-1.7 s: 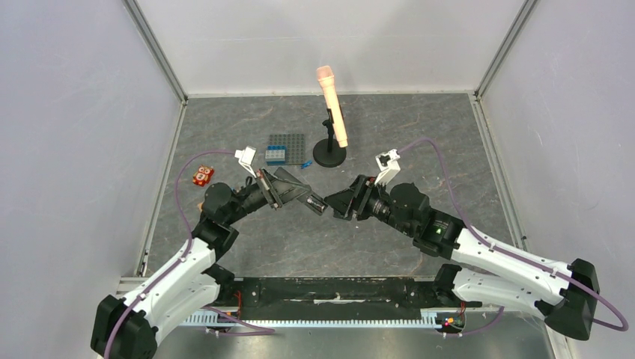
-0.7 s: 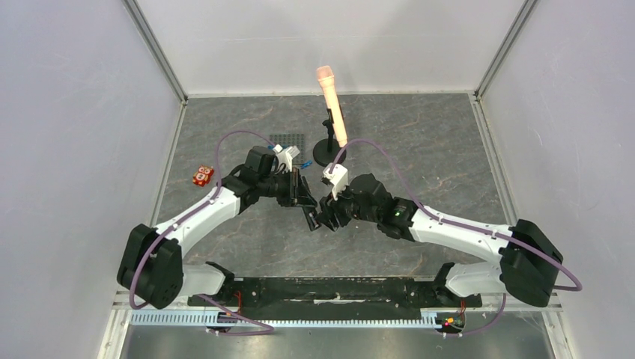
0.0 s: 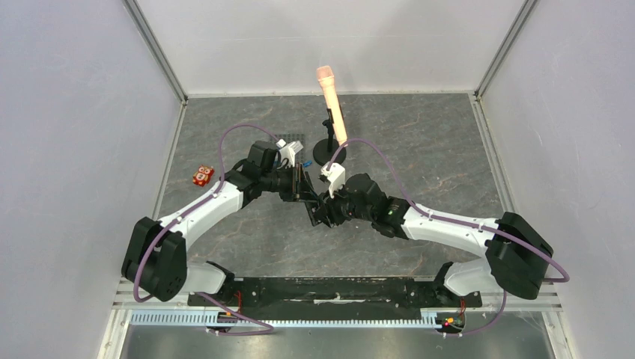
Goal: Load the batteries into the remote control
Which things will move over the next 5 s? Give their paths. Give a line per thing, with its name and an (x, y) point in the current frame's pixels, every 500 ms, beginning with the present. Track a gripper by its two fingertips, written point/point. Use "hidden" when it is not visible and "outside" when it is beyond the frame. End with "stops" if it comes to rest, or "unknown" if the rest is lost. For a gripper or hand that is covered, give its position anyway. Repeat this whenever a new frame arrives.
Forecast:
black remote control: (309, 200) (300, 197) (295, 203) (280, 197) (263, 191) (257, 192) (254, 191) (268, 192) (294, 194) (310, 188) (313, 186)
black battery: (315, 215) (303, 211) (300, 218) (310, 229) hidden hidden hidden hidden hidden hidden hidden
robot's left gripper: (317, 199)/(319, 199) (304, 198)/(306, 197) (294, 199)/(296, 199) (280, 195)/(283, 196) (260, 181)/(263, 180) (256, 189)/(259, 189) (253, 185)/(256, 185) (264, 190)/(267, 190) (301, 196)/(303, 196) (322, 181)/(323, 181) (326, 183)/(327, 183)
robot's right gripper: (315, 214)/(321, 206) (318, 211)/(327, 204) (327, 213)/(338, 208) (326, 216)/(337, 213) (317, 235)/(331, 235) (312, 237)/(326, 239) (312, 232)/(321, 233) (319, 231)/(319, 231) (329, 202)/(329, 202) (330, 195)/(330, 194) (325, 194)/(325, 194)

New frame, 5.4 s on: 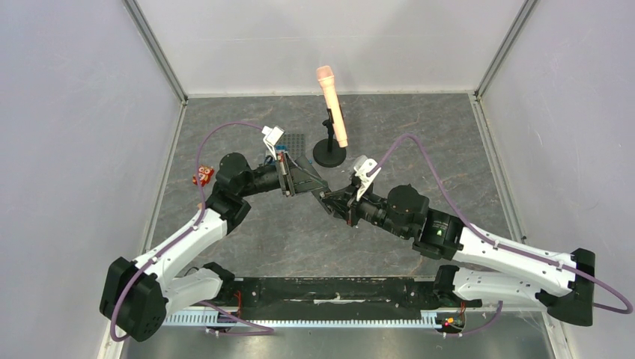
black remote control: (314, 186) (314, 186) (314, 186) (314, 186) (314, 185) (314, 183) (313, 181) (309, 173) stops
black battery: hidden hidden hidden hidden hidden (325, 196) (325, 195) (322, 186) stops
robot's left gripper: (327, 183)/(327, 183) (327, 184)/(327, 184) (326, 183)/(327, 184) (326, 183)/(327, 183) (326, 181)/(327, 181) (326, 179)/(327, 179) (323, 176)/(324, 176) (321, 170)/(322, 169) (318, 165)/(319, 165) stops
robot's right gripper: (323, 197)/(323, 197) (323, 199)/(323, 199) (323, 201)/(324, 200) (322, 201)/(325, 199) (321, 204)/(328, 197) (323, 204)/(338, 191) (335, 191)/(357, 189) (319, 188)/(336, 194) (315, 184)/(329, 193) (316, 181)/(328, 190) (328, 181)/(340, 190)

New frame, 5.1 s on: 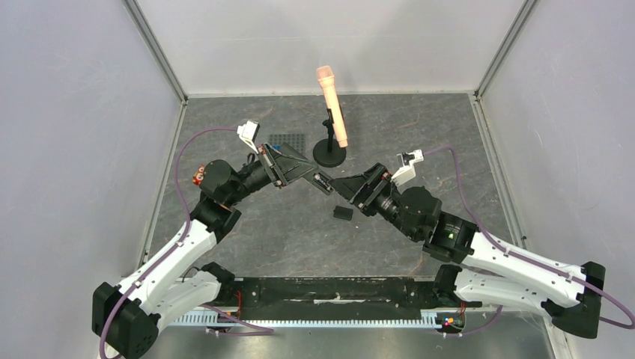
robot's right gripper: (330, 180)/(342, 189) (330, 182)/(342, 190) (329, 182)/(344, 190) (320, 181)/(337, 190) (314, 180)/(330, 188) (313, 179)/(327, 187) (315, 178)/(326, 185) (318, 179)/(326, 185) (319, 180)/(326, 185) (322, 181)/(329, 184) (322, 180)/(333, 186)

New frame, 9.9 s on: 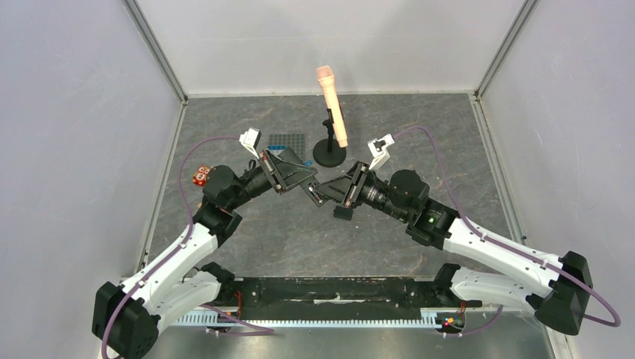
black remote control: (304, 178) (303, 178) (299, 183) (272, 194) (254, 202) stops
black battery: (316, 194) (315, 195) (312, 200) (284, 209) (265, 215) stops
robot's left gripper: (316, 169)/(316, 169) (315, 170)/(315, 169) (312, 175)/(312, 175) (282, 182)/(284, 181) (258, 194)/(260, 193) (260, 194)/(262, 193) stops
robot's right gripper: (315, 188)/(318, 188) (314, 190)/(322, 190) (323, 192)/(335, 191) (324, 190)/(342, 185) (298, 178)/(316, 170) (295, 173)/(312, 159) (296, 172)/(310, 155) (297, 173)/(308, 159) (308, 183)/(318, 172) (306, 181)/(320, 168) (302, 176)/(310, 168)

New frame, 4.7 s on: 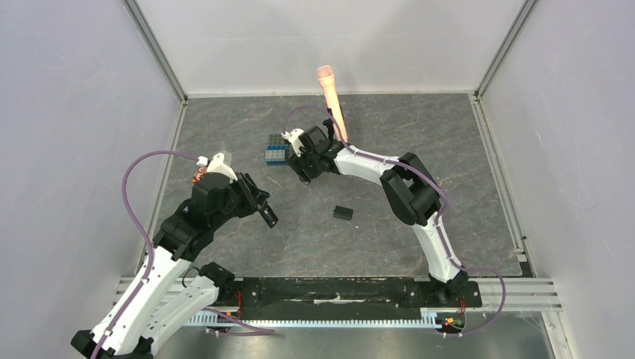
black remote control: (257, 201) (257, 201) (256, 202) (250, 199) (267, 198) (284, 198) (292, 200) (292, 203) (291, 205) (289, 208) (287, 209)
black battery: (268, 215) (268, 215) (266, 216) (262, 213) (279, 214) (295, 215) (303, 217) (303, 220) (301, 222) (298, 225) (297, 226)
blue battery: hidden (300, 170) (311, 181) (299, 186) (317, 199) (341, 203) hidden hidden (388, 228) (388, 228) hidden
robot's left gripper: (264, 195)/(267, 194) (265, 195)/(267, 194) (263, 195)/(266, 194) (257, 192)/(259, 191) (289, 188)/(291, 188) (303, 186)/(304, 186) (305, 195)/(306, 195) (304, 196)/(305, 197) (302, 197)/(303, 197) (300, 201)/(301, 202) (299, 203)/(300, 203)
robot's right gripper: (303, 179)/(315, 167) (303, 173)/(305, 171) (314, 182)/(315, 181) (304, 189)/(304, 187) (313, 208)/(314, 205) (336, 203)/(338, 201) (375, 228)/(377, 228) (387, 229)/(390, 231) (379, 210)/(393, 219) (370, 214)/(379, 199) (383, 234)/(382, 221)

